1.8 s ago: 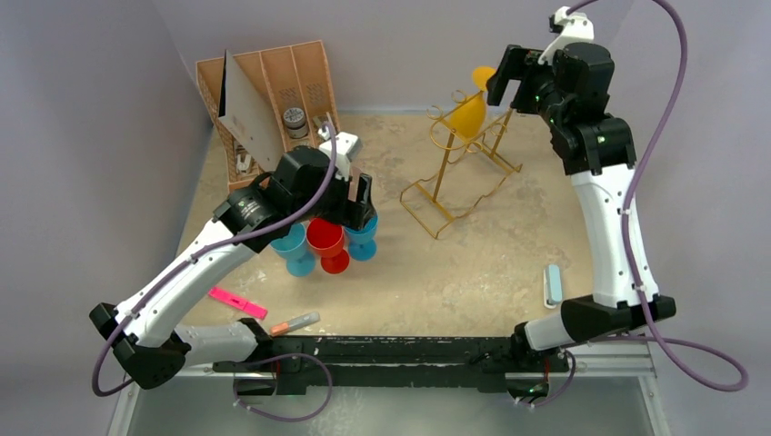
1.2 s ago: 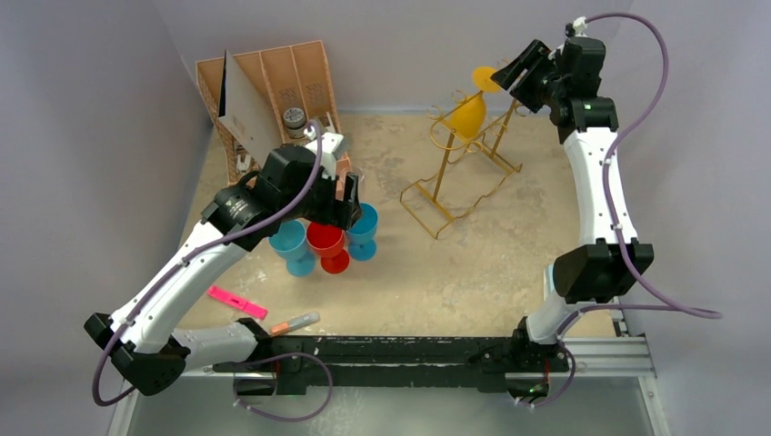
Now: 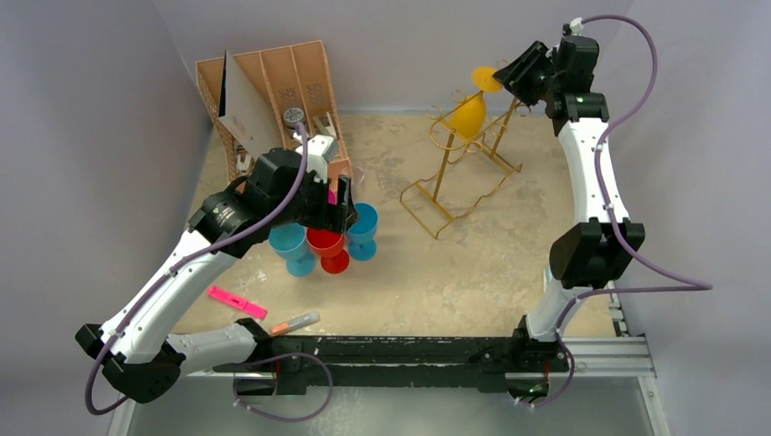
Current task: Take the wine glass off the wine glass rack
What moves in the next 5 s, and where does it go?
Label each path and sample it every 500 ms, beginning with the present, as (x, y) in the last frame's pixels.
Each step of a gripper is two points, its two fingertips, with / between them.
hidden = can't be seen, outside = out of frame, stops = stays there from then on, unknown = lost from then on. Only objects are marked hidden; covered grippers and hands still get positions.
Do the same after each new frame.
yellow wine glass: (471, 108) (471, 108) (471, 108) (474, 106) (478, 104) (480, 102) (480, 101) (480, 96) (476, 87) (470, 82) (456, 72)
robot's right gripper: (496, 75)/(507, 84) (491, 73)/(499, 83) (493, 76)/(499, 83) (496, 82)/(497, 83) (492, 82)/(492, 82) (498, 76)/(498, 76) (498, 74)/(498, 74) (499, 71)/(499, 71) (491, 68)/(491, 68) (489, 62)/(489, 62) (476, 47)/(476, 47)

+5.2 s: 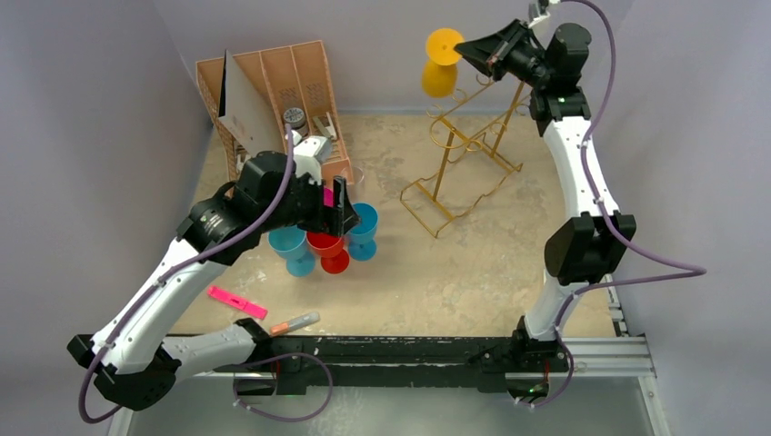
yellow wine glass: (442, 63) (407, 93) (387, 139) (384, 179) (385, 192) (385, 193) (383, 191) (381, 186) (376, 185) (380, 185) (386, 208)
robot's left gripper: (330, 210)/(359, 218) (295, 202)/(328, 205) (335, 193)/(358, 207) (377, 203)/(385, 213) (391, 216)/(391, 217) (390, 217)/(390, 218) (391, 220)/(392, 221) (386, 216)/(387, 217) (382, 212)/(383, 213) (377, 207)/(384, 218) (355, 194)/(370, 211)
robot's right gripper: (455, 48)/(455, 48) (411, 86)/(411, 86) (402, 157)/(402, 157) (402, 199)/(402, 199) (403, 203)/(403, 203) (402, 212)/(402, 202) (394, 218)/(393, 211) (394, 225)/(392, 215) (382, 215)/(382, 215) (387, 222)/(387, 222) (406, 260)/(406, 260)

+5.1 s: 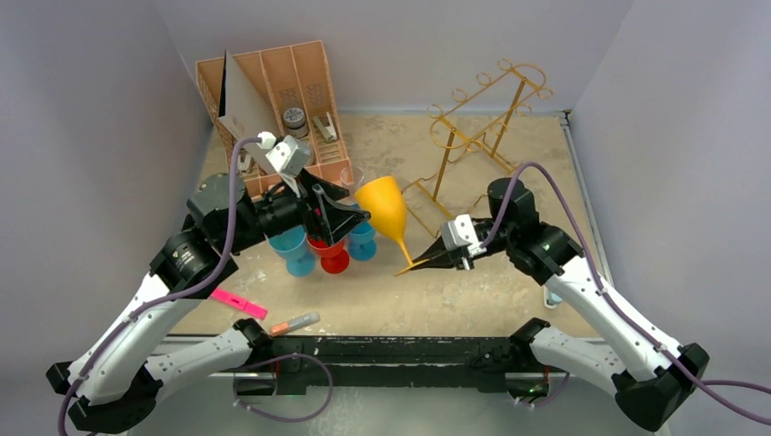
yellow wine glass: (387, 216) (396, 235) (397, 251) (396, 250) (393, 247) (393, 246) (390, 249) (384, 257) (373, 267) (366, 270) (363, 267)
robot's left gripper: (350, 190)/(369, 211) (358, 192)/(386, 210) (353, 187)/(376, 202) (381, 214)/(383, 231) (383, 225)/(382, 233) (384, 234)/(384, 235) (385, 238)/(385, 239) (381, 239)/(381, 240) (382, 259)/(383, 260) (379, 267)/(380, 268) (377, 261)/(378, 262)
robot's right gripper: (410, 265)/(410, 265) (421, 282)/(421, 282) (432, 301)/(431, 300) (428, 296)/(428, 296) (423, 288)/(423, 288) (421, 285)/(421, 285) (424, 290)/(419, 279) (428, 297)/(418, 277) (427, 286)/(420, 264) (426, 245)/(429, 226) (450, 211)/(464, 196)

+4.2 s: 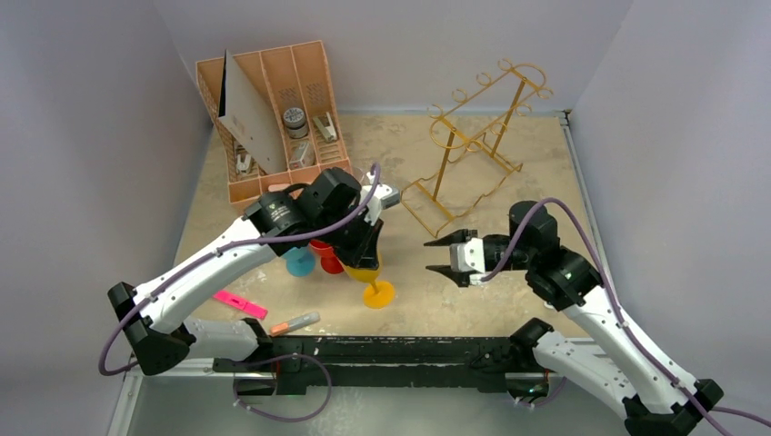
robot's left gripper: (377, 265)/(378, 266) (376, 262)/(377, 263) (374, 262)/(375, 263) (374, 260)/(377, 262) (375, 270)/(377, 272) (370, 255)/(390, 274) (346, 214)/(377, 233) (272, 184)/(313, 188) (224, 197)/(264, 186) (218, 198)/(259, 185) (211, 183)/(254, 173)
robot's right gripper: (425, 265)/(424, 245) (439, 222)/(449, 204) (458, 206)/(474, 194) (479, 194)/(517, 193) (486, 198)/(524, 201) (493, 198)/(532, 207) (500, 205)/(525, 229) (497, 168)/(515, 194) (483, 158)/(500, 181) (496, 152)/(512, 178) (530, 117)/(548, 143)

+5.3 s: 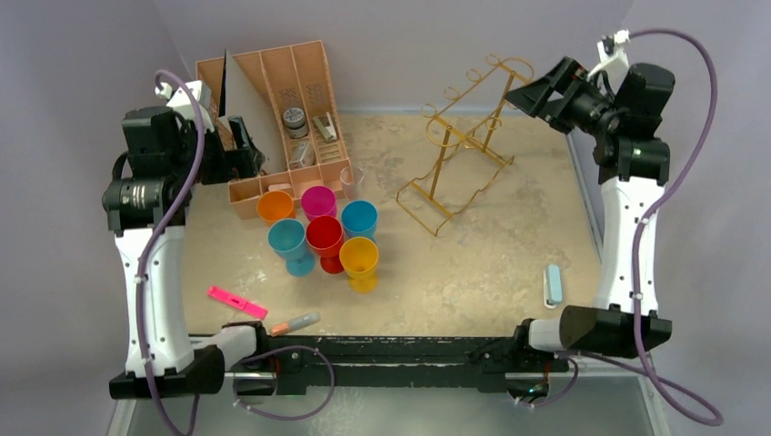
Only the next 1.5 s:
robot's left gripper: (219, 161)/(262, 156) (206, 148)/(252, 143) (206, 150)/(252, 144) unknown
robot's right gripper: (509, 94)/(532, 106) (486, 97)/(522, 92) (504, 126)/(545, 124) unknown

